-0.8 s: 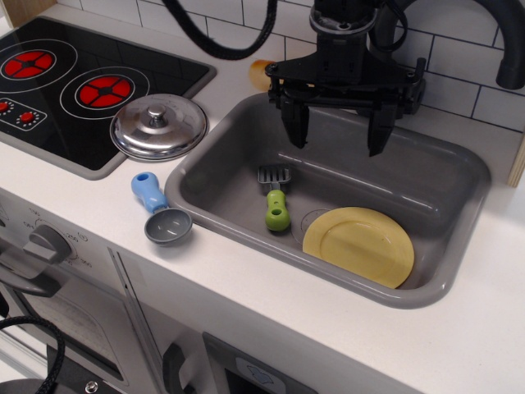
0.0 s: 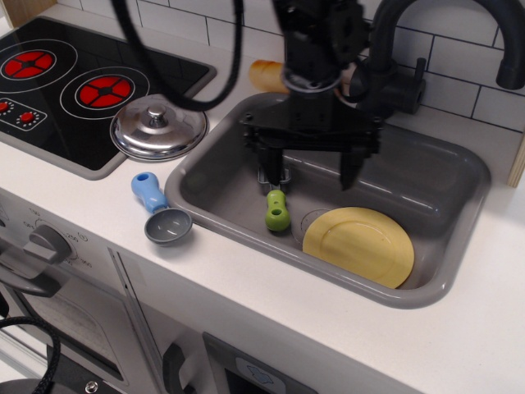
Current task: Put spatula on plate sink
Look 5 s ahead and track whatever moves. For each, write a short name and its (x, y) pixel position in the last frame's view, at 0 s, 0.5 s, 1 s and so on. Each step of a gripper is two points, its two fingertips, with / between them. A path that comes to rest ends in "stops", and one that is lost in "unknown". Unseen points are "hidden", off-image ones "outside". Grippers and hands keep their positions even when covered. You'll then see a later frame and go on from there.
green-handled spatula: (276, 197) (276, 197) (276, 197) (276, 197) (284, 197) (278, 190) (300, 185) (338, 212) (358, 239) (351, 239) (349, 239)
black robot gripper: (275, 188)/(345, 190) (256, 201)/(321, 204) (240, 210)/(303, 209) (244, 214)/(303, 212) (265, 213)/(302, 212) (263, 207)/(290, 206) (284, 205)/(312, 202) (321, 229)/(351, 228) (340, 254)/(372, 255) (336, 242)/(388, 243) (331, 203)/(405, 202)

